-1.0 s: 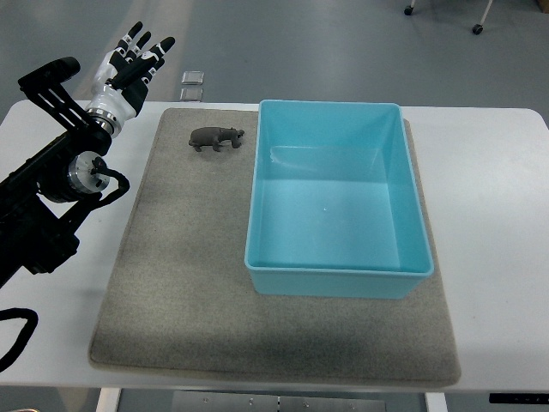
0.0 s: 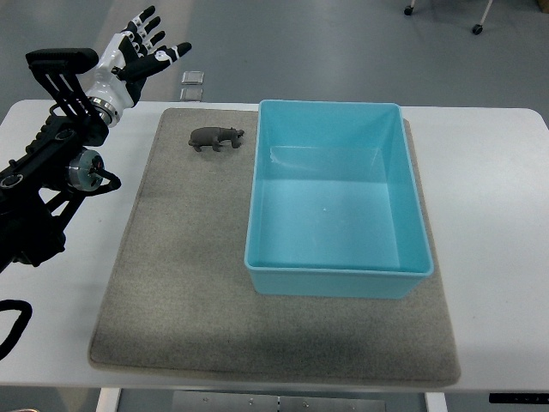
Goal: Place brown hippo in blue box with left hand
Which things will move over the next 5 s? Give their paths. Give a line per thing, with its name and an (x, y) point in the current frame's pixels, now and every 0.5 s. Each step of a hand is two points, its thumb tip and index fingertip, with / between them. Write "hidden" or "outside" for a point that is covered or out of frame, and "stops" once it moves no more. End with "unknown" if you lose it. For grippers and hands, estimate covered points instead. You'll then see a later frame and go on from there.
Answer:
brown toy hippo: (215, 138) (215, 138) (215, 138) (215, 138) (215, 138) (215, 138) (216, 137) (215, 138) (212, 136) (241, 109) (281, 76)
black and white robot hand: (190, 46)/(154, 8) (206, 71)/(179, 22) (211, 101)/(199, 44) (201, 138)/(210, 76) (200, 152)/(215, 91) (212, 157)/(227, 114) (212, 150)/(224, 126) (210, 146)/(220, 130) (208, 144)/(217, 128) (235, 117)/(247, 100) (273, 84)/(287, 63)

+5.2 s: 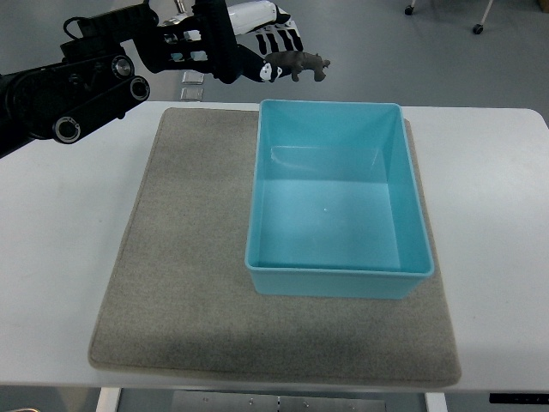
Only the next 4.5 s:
brown toy hippo: (295, 64) (321, 156) (324, 182) (313, 181) (305, 179) stops
black and white robot hand: (287, 72)/(301, 51) (324, 152)/(335, 140) (329, 178)/(339, 169) (321, 192)/(347, 157) (317, 186)/(352, 125) (307, 101)/(313, 31) (222, 39)/(192, 3) (171, 41)/(138, 18) (154, 51)/(123, 35) (151, 56)/(119, 41)

